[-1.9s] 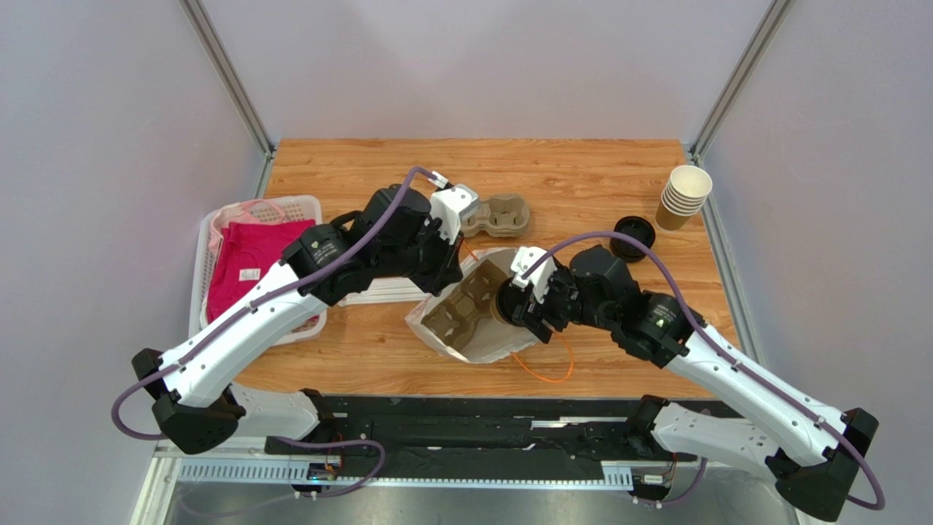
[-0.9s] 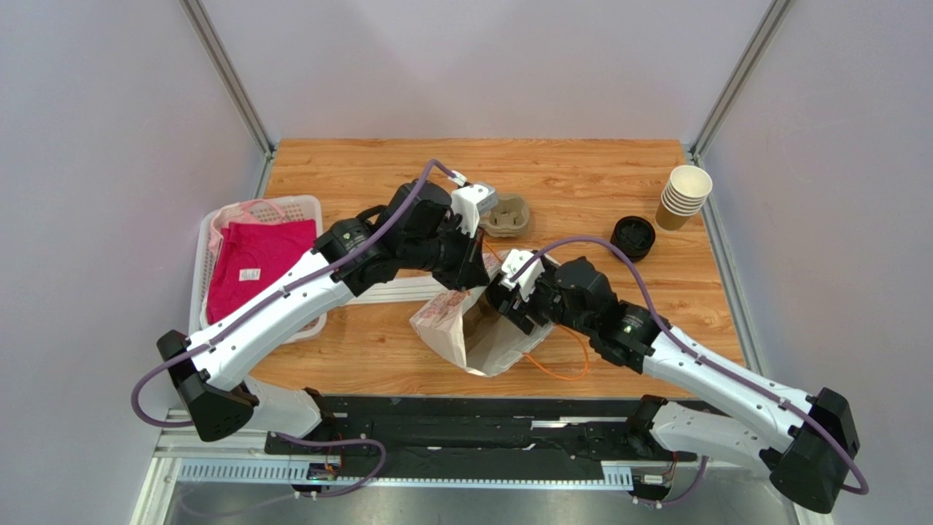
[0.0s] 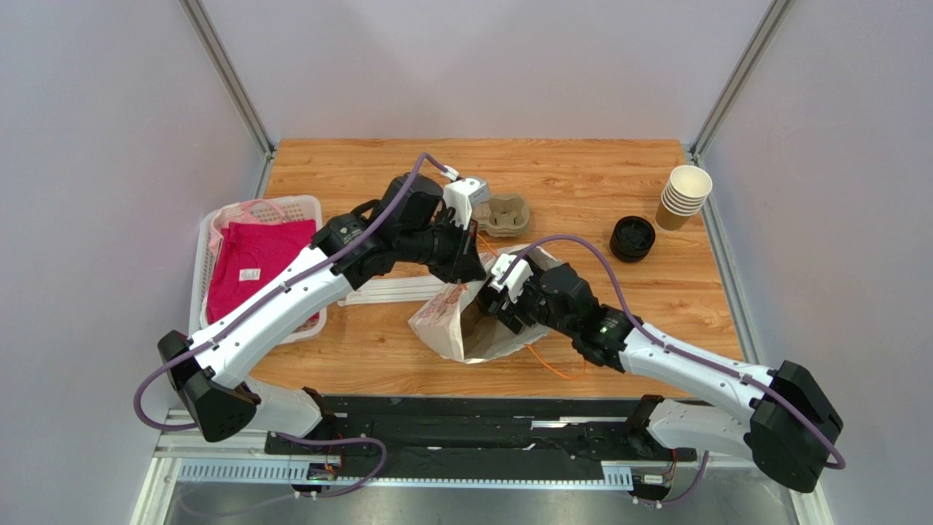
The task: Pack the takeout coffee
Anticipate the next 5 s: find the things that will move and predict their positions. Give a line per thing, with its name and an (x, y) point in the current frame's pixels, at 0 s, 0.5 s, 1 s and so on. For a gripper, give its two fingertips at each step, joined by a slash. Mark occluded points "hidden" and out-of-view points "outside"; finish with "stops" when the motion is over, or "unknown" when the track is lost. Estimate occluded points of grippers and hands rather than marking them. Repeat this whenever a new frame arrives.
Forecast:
paper bag with orange handles: (485, 305) (484, 302) (474, 296) (464, 294) stops
coffee cup with black lid: (491, 300) (487, 300) (480, 295) (468, 289) (463, 284) (460, 283) (461, 284) stops
brown pulp cup carrier: (478, 316) (475, 315) (470, 311) (460, 305) stops
robot's left gripper: (485, 275)/(485, 275) (481, 271)/(481, 271) (471, 258)/(471, 258) (449, 249)/(449, 249) (435, 246)/(435, 246) stops
robot's right gripper: (493, 307)/(510, 279) (486, 302)/(504, 275) (478, 298)/(494, 271) (466, 291)/(480, 264) (459, 286)/(472, 260) (455, 286)/(467, 260) (458, 286)/(470, 261) (459, 292)/(475, 262) stops

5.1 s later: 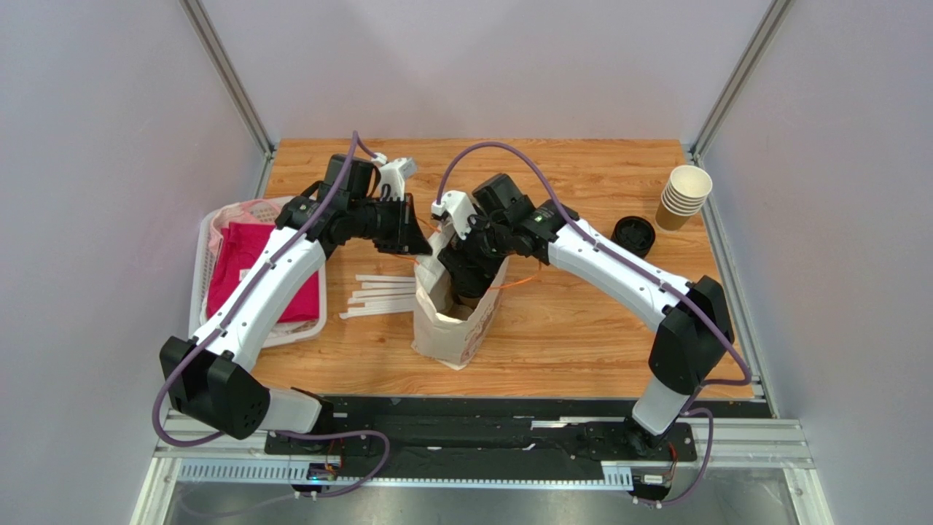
robot's left gripper: (432, 251)/(432, 251) (432, 252)/(432, 252) (430, 253)/(434, 253) (422, 249)/(437, 251) (418, 243)/(437, 247) (415, 246)/(439, 257) (415, 241)/(438, 263) (417, 244)/(435, 273) (418, 231)/(436, 262) (423, 223)/(442, 253) (429, 221)/(448, 247)
robot's right gripper: (456, 287)/(475, 256) (448, 277)/(468, 245) (446, 266)/(467, 233) (447, 262)/(469, 228) (448, 259)/(472, 225) (451, 254)/(476, 221) (456, 248)/(482, 216) (460, 240)/(488, 209) (462, 238)/(490, 208) stops

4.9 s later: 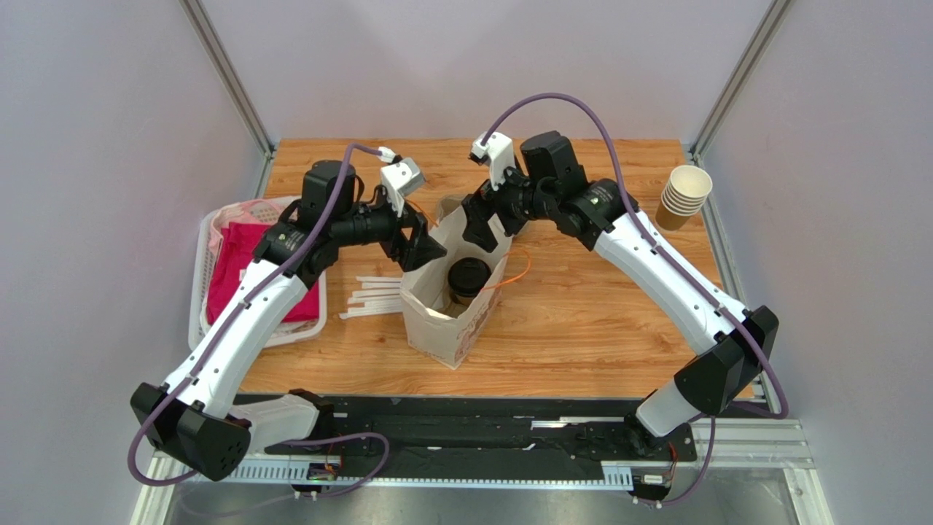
robot's left gripper: (426, 223)/(446, 250) (436, 217)/(456, 240) (450, 213)/(468, 227) (447, 151)/(469, 169) (310, 164)/(324, 172) (341, 260)/(343, 265) (362, 266)/(361, 270) (359, 261)/(356, 269) (356, 250)/(353, 263) (353, 244)/(350, 261) (353, 242)/(350, 260)
robot's right gripper: (465, 235)/(493, 205) (469, 232)/(497, 202) (473, 229)/(502, 199) (479, 222)/(510, 193) (497, 200)/(532, 172) (508, 207)/(544, 181) (510, 208)/(546, 181) (512, 208)/(547, 181) (505, 221)/(532, 196) (510, 221)/(517, 214) (520, 223)/(520, 223)

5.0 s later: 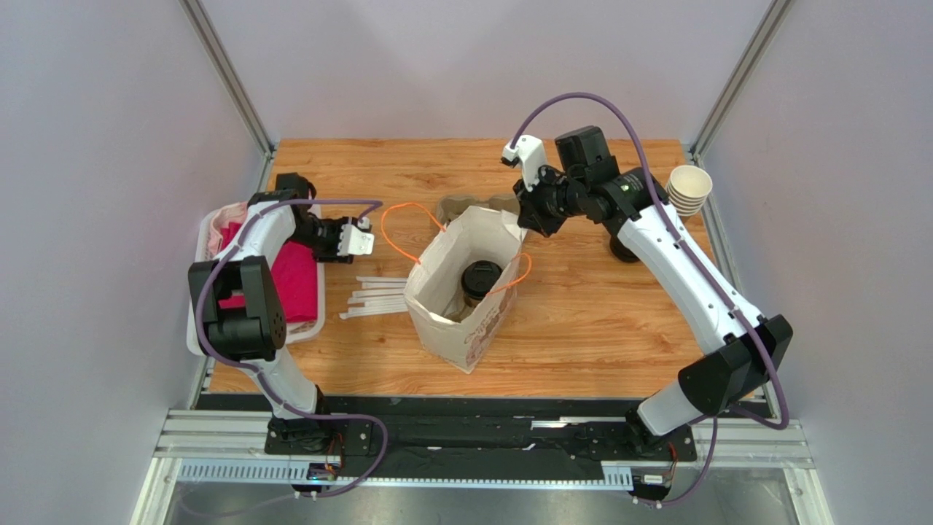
paper bag with orange handles: (465, 289) (480, 284) (503, 283) (519, 285) stops
coffee cup with black lid: (480, 284) (495, 284) (519, 283) (533, 287) stops
brown pulp cup carrier: (468, 303) (480, 300) (501, 298) (515, 300) stops
white wrapped straw: (394, 309) (394, 309) (394, 309) (394, 309) (394, 309) (394, 309) (395, 312) (394, 318) (391, 325) (389, 318) (441, 274)
robot's left gripper: (353, 243)/(350, 260) (360, 248)/(358, 259) (377, 265)/(374, 276) (383, 287)/(382, 300) (390, 307)/(390, 321) (388, 308)/(388, 320) (389, 314)/(389, 320) (389, 320)/(389, 323) (384, 327)/(384, 327) (377, 326)/(377, 326) (411, 208)/(411, 208)
robot's right gripper: (521, 223)/(521, 223) (544, 232)/(544, 232) (573, 240)/(573, 240) (592, 254)/(592, 254) (593, 258)/(595, 256) (592, 259)/(596, 255) (591, 256)/(598, 250) (591, 256)/(600, 248) (583, 259)/(607, 240) (576, 229)/(615, 202) (569, 180)/(615, 153)

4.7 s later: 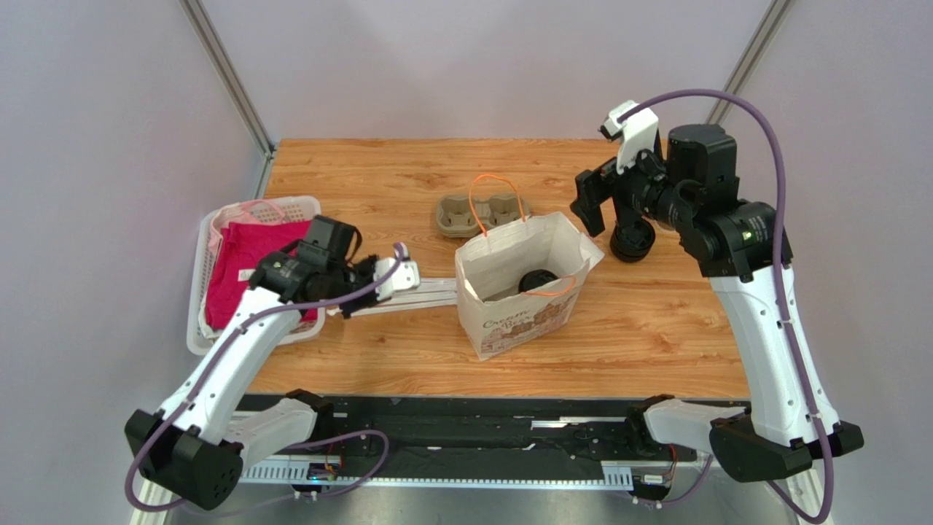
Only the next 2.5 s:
white wrapped straw: (392, 309) (477, 248) (544, 204) (529, 245) (519, 278) (518, 279)
robot's left gripper: (379, 303)/(379, 303) (457, 175)/(457, 175) (527, 231)/(527, 231) (514, 246)/(515, 248) (497, 212)/(509, 237) (383, 116)/(421, 146)
robot's right gripper: (574, 206)/(617, 178) (571, 175)/(617, 153) (591, 186)/(638, 178) (590, 192)/(635, 184) (589, 190)/(635, 183) (630, 142)/(680, 138)

